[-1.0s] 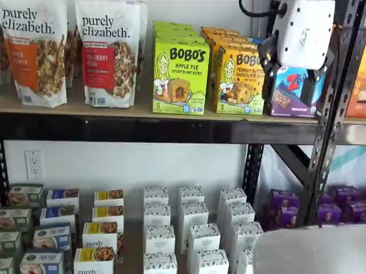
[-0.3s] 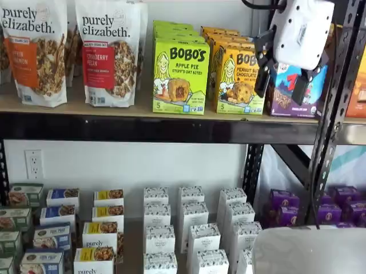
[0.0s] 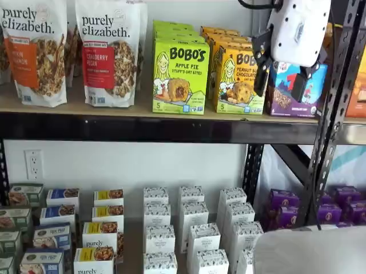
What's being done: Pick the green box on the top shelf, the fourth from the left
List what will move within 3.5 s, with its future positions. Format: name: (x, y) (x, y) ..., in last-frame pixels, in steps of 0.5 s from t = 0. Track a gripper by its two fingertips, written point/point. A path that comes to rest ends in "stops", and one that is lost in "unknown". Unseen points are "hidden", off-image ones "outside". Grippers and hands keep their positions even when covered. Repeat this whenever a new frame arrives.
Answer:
white gripper with black fingers: (259, 96)/(297, 102) (244, 92)/(282, 96) (226, 82)/(264, 86) (209, 74)/(246, 78) (196, 68)/(232, 74) (189, 67)/(224, 73) (185, 68)/(220, 73) (182, 68)/(217, 73)

